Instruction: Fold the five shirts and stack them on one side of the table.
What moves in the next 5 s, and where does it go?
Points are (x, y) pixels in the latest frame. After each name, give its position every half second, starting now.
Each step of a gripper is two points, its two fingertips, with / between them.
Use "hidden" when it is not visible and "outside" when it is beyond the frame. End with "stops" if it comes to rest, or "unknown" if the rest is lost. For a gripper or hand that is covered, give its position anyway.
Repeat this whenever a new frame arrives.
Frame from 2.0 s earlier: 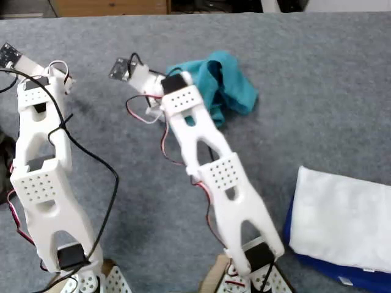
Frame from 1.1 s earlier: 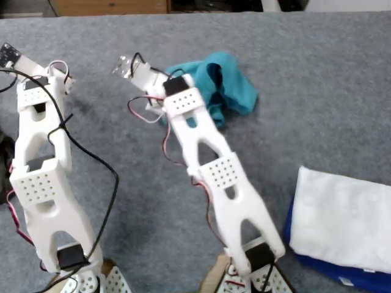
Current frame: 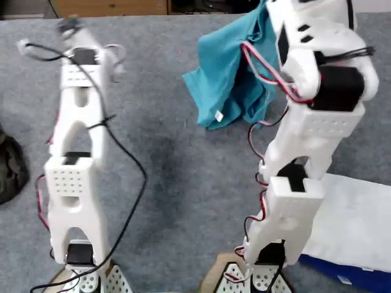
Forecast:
teal T-shirt: (239, 74) (252, 84) (250, 84) (247, 84) (244, 81) (241, 76) (239, 71) (229, 123) (229, 165) (243, 190) (189, 154)
left gripper: (93, 82)/(103, 85) (193, 115)/(207, 121) (199, 119)/(210, 124) (206, 123)/(212, 126) (193, 105)/(198, 108) (168, 72)/(173, 75) (143, 40)/(148, 43) (65, 93)/(72, 93) (15, 138)/(23, 135) (8, 169)/(17, 165) (15, 136)/(23, 132)
right gripper: (277, 7)/(283, 5) (293, 43)/(299, 43) (298, 47)/(304, 48) (303, 52)/(309, 52) (307, 43)/(313, 44) (310, 26)/(317, 26) (313, 9)/(321, 9) (346, 36)/(356, 34) (370, 79)/(381, 78) (381, 148)/(390, 150) (283, 2)/(294, 0)

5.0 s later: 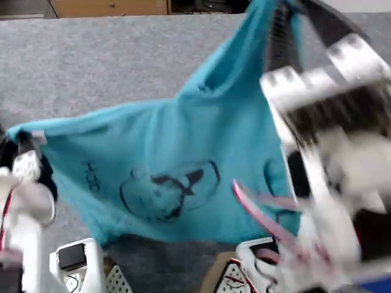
teal T-shirt: (189, 154) (175, 136) (165, 123) (172, 137) (177, 151) (178, 156) (176, 157) stops
left gripper: (15, 136)/(23, 132) (37, 101)/(44, 99) (57, 75)/(62, 75) (74, 105)/(79, 105) (90, 138)/(95, 139) (93, 160)/(98, 161) (90, 177)/(95, 178) (89, 184)/(94, 185) (90, 188)/(99, 191) (61, 172)/(82, 176) (58, 152)/(78, 152)
right gripper: (283, 2)/(294, 0) (241, 5)/(250, 2) (211, 10)/(217, 7) (231, 38)/(236, 35) (247, 77)/(253, 74) (253, 120)/(258, 117) (254, 163)/(259, 159) (253, 182)/(258, 178) (252, 184)/(262, 175) (259, 173)/(276, 158) (242, 143)/(259, 131)

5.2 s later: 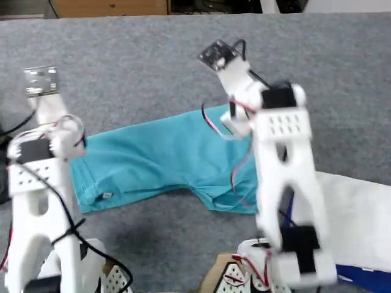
left gripper: (67, 145)/(85, 143) (73, 149)/(88, 146) (76, 148)/(90, 146) (77, 145)/(91, 144) (75, 149)/(89, 147) (74, 152)/(87, 150) (72, 156)/(86, 153) (72, 153)/(83, 150) (72, 150)/(80, 147) (69, 146)/(77, 143) (72, 163)/(80, 160)
right gripper: (228, 129)/(244, 118) (227, 125)/(243, 115) (225, 117)/(240, 108) (221, 107)/(236, 98) (220, 104)/(236, 94) (220, 100)/(235, 89) (219, 96)/(234, 85) (228, 109)/(241, 100) (237, 123)/(248, 116) (244, 109)/(255, 102) (240, 138)/(251, 132)

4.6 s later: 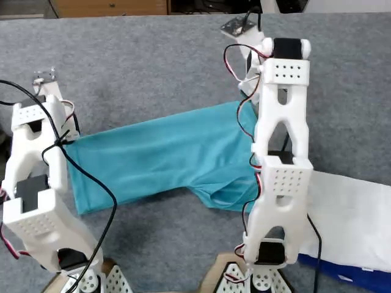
teal T-shirt: (170, 157) (170, 157) (170, 157) (170, 157) (170, 157) (170, 157) (170, 157) (170, 157) (170, 157) (168, 155) (162, 152)
left gripper: (68, 145)/(76, 142) (73, 167)/(81, 164) (76, 181)/(84, 178) stops
right gripper: (245, 104)/(257, 98) (239, 146)/(250, 140) (234, 178)/(245, 172) (231, 194)/(242, 187) (232, 204)/(243, 197) (234, 192)/(245, 185) (233, 203)/(241, 187) (232, 208)/(237, 192) (230, 201)/(232, 194) (225, 181)/(227, 176) (215, 155)/(217, 149)

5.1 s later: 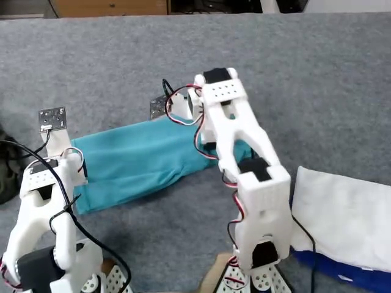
teal T-shirt: (161, 152) (161, 152) (161, 152) (161, 152) (161, 152) (161, 152) (161, 152) (161, 152) (161, 152) (168, 149) (183, 144)
left gripper: (75, 181)/(83, 178) (75, 181)/(83, 178) (75, 181)/(83, 178) (75, 181)/(83, 178) (65, 177)/(79, 171) (54, 174)/(74, 163) (51, 176)/(76, 164) (59, 184)/(85, 176) (68, 185)/(84, 182) (87, 170)/(96, 169) (139, 140)/(145, 140)
right gripper: (213, 150)/(214, 144) (210, 132)/(214, 119) (219, 150)/(222, 134) (200, 155)/(203, 142) (210, 146)/(215, 133) (220, 138)/(226, 125) (230, 132)/(240, 122) (239, 132)/(254, 126) (242, 131)/(257, 126) (268, 128)/(282, 128) (311, 123)/(325, 129)

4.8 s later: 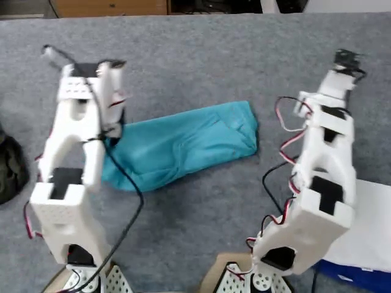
teal T-shirt: (176, 145) (195, 141) (206, 139) (210, 139) (210, 139) (209, 140) (209, 140) (209, 140) (211, 141) stops
left gripper: (109, 146)/(114, 145) (186, 132)/(191, 133) (230, 128)/(235, 130) (239, 127)/(246, 130) (229, 117)/(243, 123) (191, 104)/(207, 108) (102, 98)/(112, 96) (102, 109)/(109, 106) stops
right gripper: (302, 125)/(317, 130) (324, 120)/(337, 127) (332, 118)/(345, 126) (332, 118)/(345, 126) (332, 118)/(345, 127) (312, 114)/(326, 119) (236, 102)/(251, 95) (215, 119)/(226, 112) (233, 134)/(242, 128) (240, 132)/(249, 125) (228, 125)/(236, 118)

